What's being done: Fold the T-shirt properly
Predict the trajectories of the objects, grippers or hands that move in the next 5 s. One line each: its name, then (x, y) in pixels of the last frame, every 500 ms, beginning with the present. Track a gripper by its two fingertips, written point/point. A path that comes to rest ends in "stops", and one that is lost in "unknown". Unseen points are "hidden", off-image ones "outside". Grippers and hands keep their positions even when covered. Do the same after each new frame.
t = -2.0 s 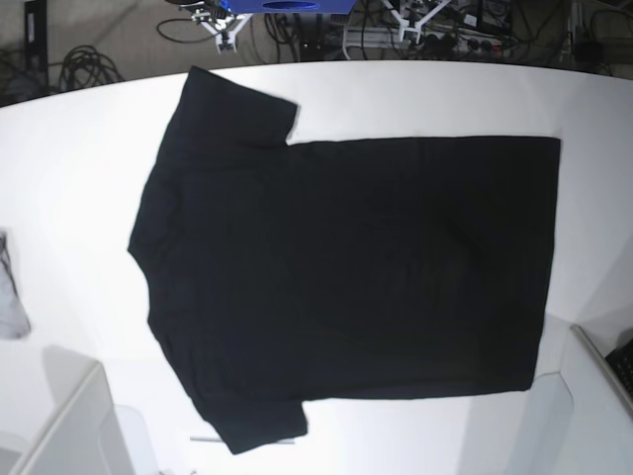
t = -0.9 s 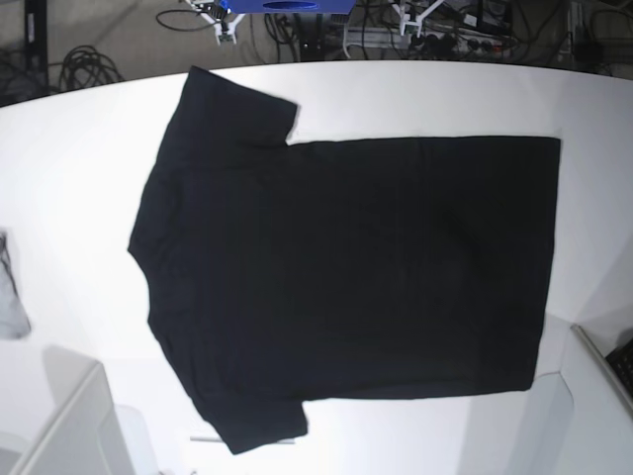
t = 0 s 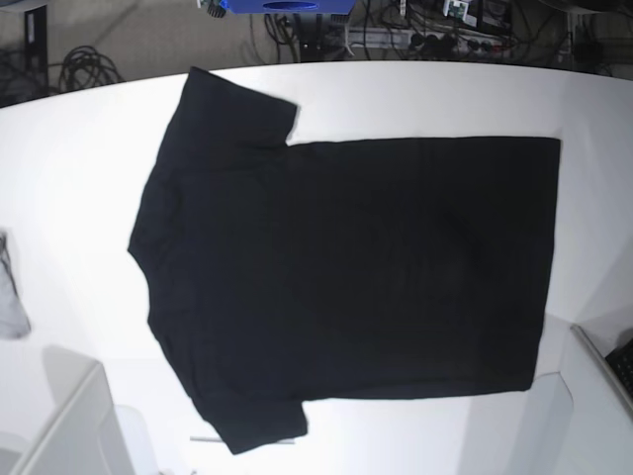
robot's left gripper: (447, 4)/(446, 4) (477, 25)/(477, 25) (544, 77)/(544, 77) (553, 104)/(550, 104) (574, 119)/(535, 120) (597, 111)/(566, 114) (592, 105)/(559, 109) (579, 120)/(545, 123) (573, 130)/(544, 138) (568, 144)/(541, 156) (552, 163)/(526, 176)
robot's right gripper: outside (172, 6)/(171, 5) (156, 61)/(155, 60) (179, 111)/(160, 106) (180, 141)/(155, 127) (179, 137)/(156, 122) (204, 132)/(180, 119) (200, 128)/(191, 122) (200, 124)/(199, 124) stops

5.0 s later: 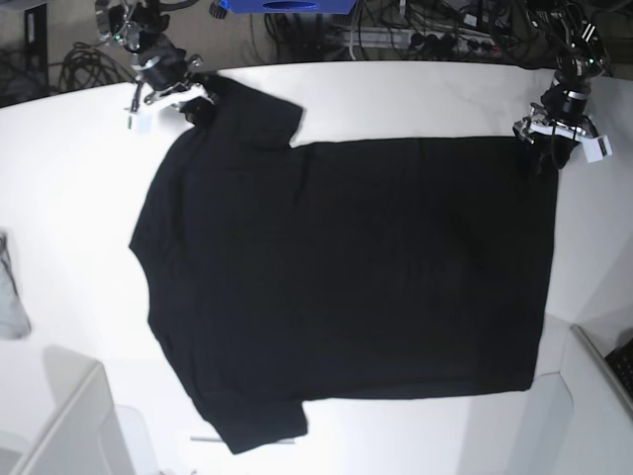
black T-shirt: (337, 264) (337, 262) (339, 249) (341, 237) (343, 224) (344, 231) (345, 238) (348, 253) (349, 264) (348, 273) (348, 277)
robot's left gripper: (552, 163)/(526, 176) (534, 166)/(534, 166) (541, 133)/(540, 134) (542, 119)/(541, 119) (539, 117)/(538, 117) (541, 142)/(540, 142) (557, 160)/(556, 160) (565, 185)/(564, 185) (568, 188)/(567, 189) (568, 199)/(567, 200) (544, 229)/(543, 229)
robot's right gripper: (200, 123)/(200, 123) (200, 120)/(200, 119) (198, 108)/(198, 108) (178, 88)/(177, 88) (179, 103)/(179, 102) (177, 135)/(176, 135) (190, 172)/(189, 172) (203, 214)/(202, 214) (206, 234)/(205, 234) (205, 260)/(204, 260) (205, 279)/(205, 278)

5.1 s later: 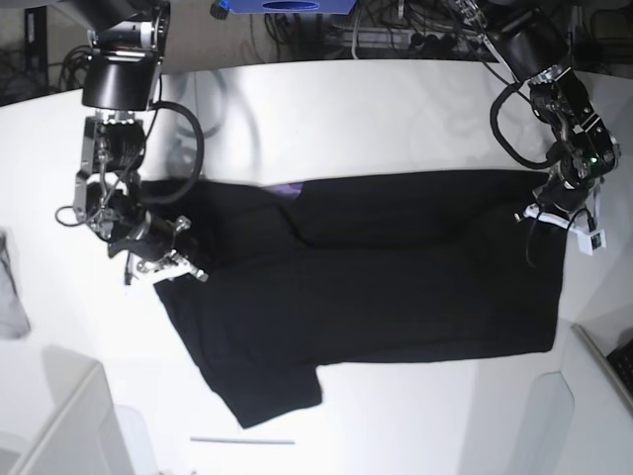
black T-shirt: (348, 277) (349, 278) (349, 278) (349, 278) (349, 278) (349, 278) (349, 278) (346, 275) (345, 262) (348, 230) (352, 196)
robot's left gripper: (543, 232)/(543, 233) (542, 229)/(542, 230) (540, 235)/(540, 235) (594, 226)/(564, 246) (580, 162)/(558, 185) (566, 190)/(544, 212) (551, 194)/(549, 196) (552, 196)/(550, 198) (551, 181)/(549, 182) (556, 149)/(554, 150) (565, 111)/(563, 112)
robot's right gripper: (201, 280)/(200, 279) (201, 287)/(200, 287) (201, 291)/(200, 290) (190, 292)/(176, 281) (194, 214)/(174, 197) (162, 195)/(146, 175) (161, 213)/(147, 192) (151, 217)/(146, 211) (139, 200)/(138, 199) (141, 166)/(140, 165) (146, 120)/(145, 120)

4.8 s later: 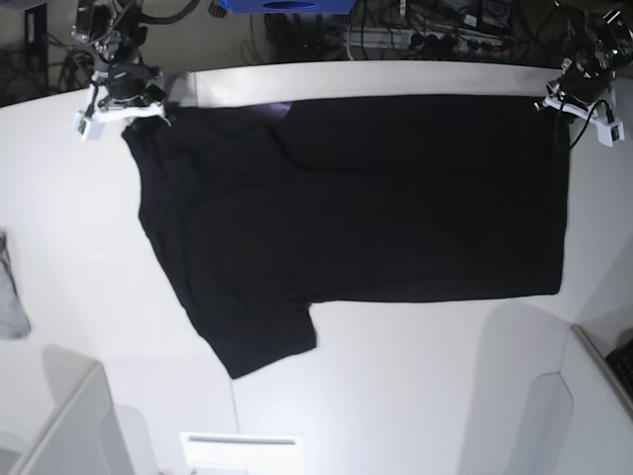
black T-shirt: (348, 208) (356, 184) stops
robot's left gripper: (556, 127)/(554, 128) (569, 102)/(567, 103) (572, 101)/(566, 105) outside/(611, 121) (630, 183)/(630, 183) (610, 222)/(610, 222) (631, 230)/(605, 242) outside/(607, 242) (631, 221)/(604, 234) (620, 254)/(584, 270) (598, 260)/(563, 277)
robot's right gripper: (141, 138)/(140, 137) (148, 113)/(147, 112) (151, 113)/(143, 106) (106, 123)/(93, 106) (134, 230)/(116, 216) (151, 304)/(134, 288) (192, 337)/(168, 325) (216, 334)/(190, 325) (240, 327)/(213, 323) (222, 322)/(222, 322) (222, 322)/(221, 322)

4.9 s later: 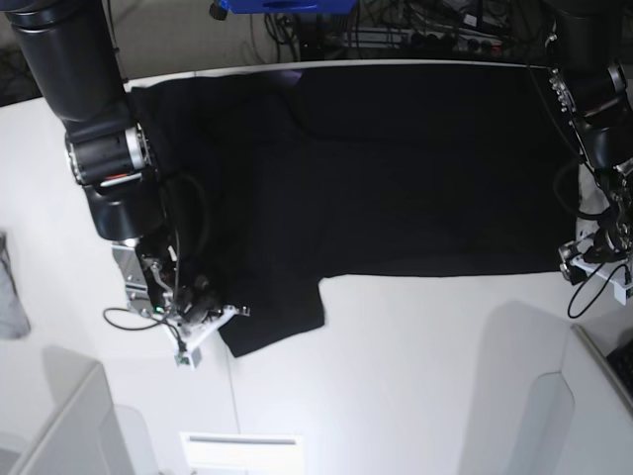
black T-shirt: (356, 182) (356, 182) (355, 182) (355, 181) (354, 179) (354, 177) (354, 168) (355, 153) (356, 138) (356, 134) (356, 132)
robot's left gripper: (601, 261)/(566, 279) (582, 261)/(545, 275) (553, 274)/(551, 274) (557, 278)/(555, 278) (560, 272)/(559, 272) (565, 259)/(564, 259) (586, 239)/(585, 239) (591, 211)/(589, 211) (594, 188)/(593, 187) (590, 172)/(588, 171) (584, 148)/(583, 148)
robot's right gripper: (222, 322)/(221, 322) (222, 322)/(222, 322) (222, 322)/(221, 322) (216, 336)/(215, 335) (219, 327)/(219, 327) (201, 303)/(201, 303) (205, 283)/(204, 283) (175, 260)/(174, 260) (163, 215)/(162, 214) (169, 180)/(169, 180) (171, 159)/(171, 159)

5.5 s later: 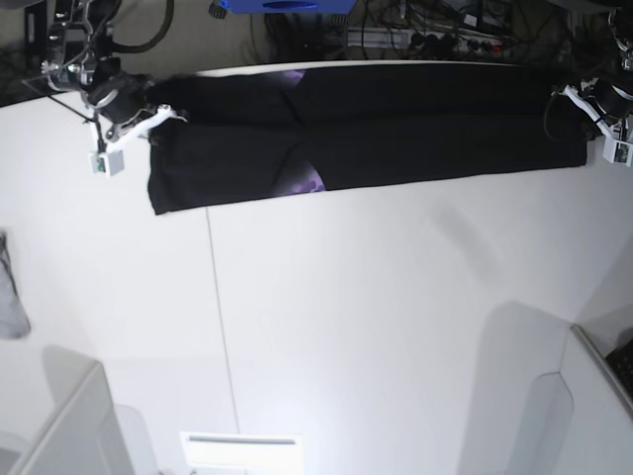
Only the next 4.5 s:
black T-shirt: (356, 131) (357, 135) (358, 140) (361, 169) (361, 189) (361, 189) (361, 189) (366, 189) (365, 188) (345, 189)
robot's left gripper: (580, 139)/(579, 139) (609, 143)/(574, 137) (561, 127)/(560, 127) (561, 170)/(561, 170) (582, 203)/(582, 203) (612, 191)/(590, 199) (577, 197)/(544, 209) (558, 198)/(555, 199) (558, 201)/(555, 201) (470, 195)/(466, 194)
robot's right gripper: (165, 149)/(164, 149) (170, 154)/(149, 148) (188, 153)/(188, 153) (183, 189)/(183, 189) (187, 241)/(187, 241) (205, 242)/(205, 242) (219, 237)/(219, 237) (220, 230)/(220, 230) stops

